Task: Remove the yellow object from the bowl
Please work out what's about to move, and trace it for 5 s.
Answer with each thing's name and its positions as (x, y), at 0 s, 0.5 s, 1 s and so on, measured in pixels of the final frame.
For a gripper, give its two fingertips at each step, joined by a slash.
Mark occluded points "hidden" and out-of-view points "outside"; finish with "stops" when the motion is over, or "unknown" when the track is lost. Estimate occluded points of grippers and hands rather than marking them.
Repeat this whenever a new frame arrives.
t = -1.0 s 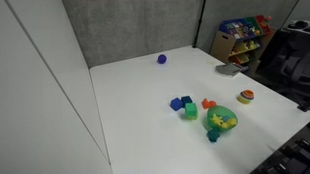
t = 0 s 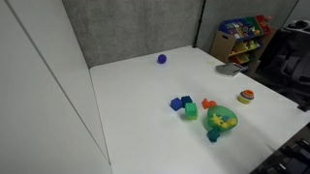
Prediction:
gripper: outside (308, 75)/(294, 82) (283, 84)/(271, 94) (264, 94)/(257, 104) (258, 94)/(252, 104) (248, 101)/(243, 111) (238, 109)/(234, 119) (230, 114)/(227, 125) (227, 119)/(225, 126) (225, 118)/(224, 119) (229, 111)/(228, 114)

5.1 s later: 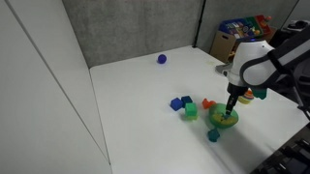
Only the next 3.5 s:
yellow duck-shaped toy: (229, 121) (229, 121) (229, 121) (229, 121) (229, 115) (230, 103) (227, 97) (219, 102)
gripper: (231, 110)/(229, 114) (234, 109)/(230, 118) (233, 113)/(228, 122) (231, 117)/(228, 124) (228, 118)/(225, 122) (229, 108)/(225, 112) (235, 84)/(230, 87) (241, 75)/(231, 80)

